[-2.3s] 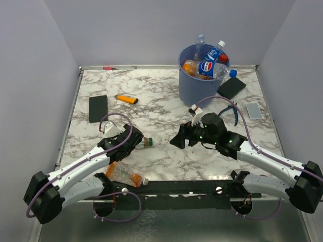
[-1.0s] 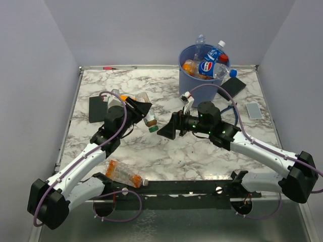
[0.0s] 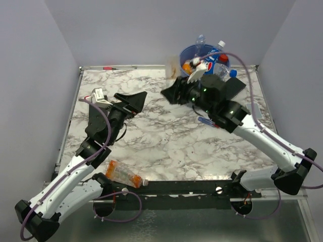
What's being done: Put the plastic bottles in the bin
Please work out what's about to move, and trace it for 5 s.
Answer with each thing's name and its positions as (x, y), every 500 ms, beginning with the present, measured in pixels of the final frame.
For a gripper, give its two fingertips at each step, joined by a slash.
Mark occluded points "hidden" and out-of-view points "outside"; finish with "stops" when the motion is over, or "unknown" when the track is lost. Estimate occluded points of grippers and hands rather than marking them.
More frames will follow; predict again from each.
small clear bottle with green cap: (173, 75) (192, 51) (195, 46) (186, 57) (193, 63) (195, 65) stops
robot's left gripper: (135, 97)/(146, 92) (127, 107)/(139, 100) (125, 111)/(137, 104) (126, 111)/(137, 105) (125, 111)/(137, 105) (124, 113)/(137, 106) (115, 118)/(128, 110) (114, 131)/(127, 121) stops
robot's right gripper: (163, 90)/(172, 88) (193, 55)/(203, 55) (187, 54)/(198, 54) (184, 54)/(198, 54) (185, 39)/(197, 39) (185, 55)/(192, 55) (193, 36)/(209, 37) (200, 68)/(218, 69) (199, 72)/(217, 73) (204, 59)/(223, 60) (204, 69)/(222, 69)

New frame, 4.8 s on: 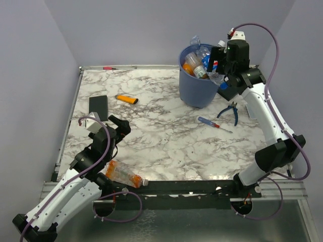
clear bottle with orange label: (125, 174) (125, 174) (125, 174) (125, 174) (125, 174) (125, 174) (125, 174) (125, 174) (131, 171) (161, 145) (168, 129)
Pepsi bottle with blue cap: (212, 67) (210, 64) (208, 59) (207, 50) (205, 55) stops
robot's left gripper: (113, 131)/(127, 121) (114, 131)/(127, 120) (113, 130)/(127, 121) (110, 133)/(125, 123) (106, 135)/(121, 124) (99, 135)/(114, 123) (89, 133)/(104, 120) (89, 134)/(103, 121) (90, 132)/(105, 120) (126, 104)/(143, 122) (143, 103)/(149, 125)
robot's right gripper: (209, 64)/(228, 65) (205, 70)/(218, 70) (207, 59)/(218, 60) (202, 53)/(213, 54) (199, 54)/(215, 56) (168, 95)/(182, 88) (141, 171)/(149, 160) (125, 178)/(133, 168) (136, 177)/(140, 173) (174, 146)/(178, 143) (177, 137)/(181, 136)

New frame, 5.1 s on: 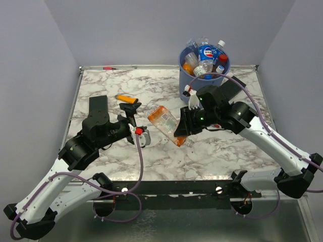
clear bottle with orange label: (169, 127) (154, 118) (158, 119) (176, 114) (185, 116) (190, 98) (201, 65) (205, 55) (199, 60) (204, 65) (209, 69)
robot's left gripper: (143, 104)/(148, 126) (152, 109)/(150, 127) (156, 113)/(156, 113) (175, 115)/(175, 115) (192, 120)/(192, 120) (190, 114)/(194, 120) (147, 95)/(165, 105) (130, 104)/(150, 110) (130, 107)/(149, 111) (131, 108)/(150, 112) (132, 108)/(151, 113)
robot's right gripper: (175, 135)/(179, 133) (161, 125)/(165, 124) (159, 121)/(166, 120) (191, 103)/(201, 92) (182, 94)/(196, 86) (183, 90)/(187, 88) (203, 35)/(211, 35) (212, 33)/(219, 34) (204, 37)/(210, 39) (200, 38)/(214, 42) (211, 32)/(227, 37)

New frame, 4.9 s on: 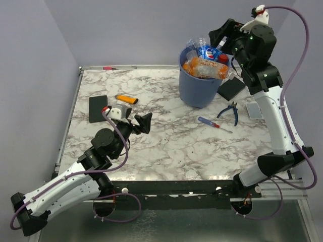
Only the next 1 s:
robot's left gripper: (132, 108)/(151, 113) (132, 109)/(151, 111) (128, 110)/(145, 103)
robot's right gripper: (211, 32)/(227, 37) (216, 54)/(232, 57) (226, 97)/(238, 89)

